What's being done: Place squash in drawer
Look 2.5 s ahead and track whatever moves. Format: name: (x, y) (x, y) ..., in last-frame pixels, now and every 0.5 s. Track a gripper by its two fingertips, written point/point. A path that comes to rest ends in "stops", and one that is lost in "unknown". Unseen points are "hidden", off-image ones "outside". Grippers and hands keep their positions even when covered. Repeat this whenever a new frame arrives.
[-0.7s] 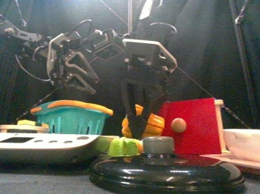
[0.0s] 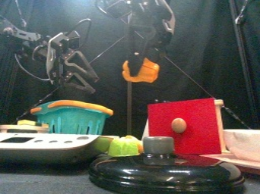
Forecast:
orange toy squash: (141, 71) (169, 84) (180, 94) hidden hidden hidden
right gripper: (133, 77)/(139, 75) (165, 92)/(168, 90) (177, 102)/(179, 100) (178, 105)/(180, 103) (179, 105)/(180, 104) (182, 102)/(181, 102)

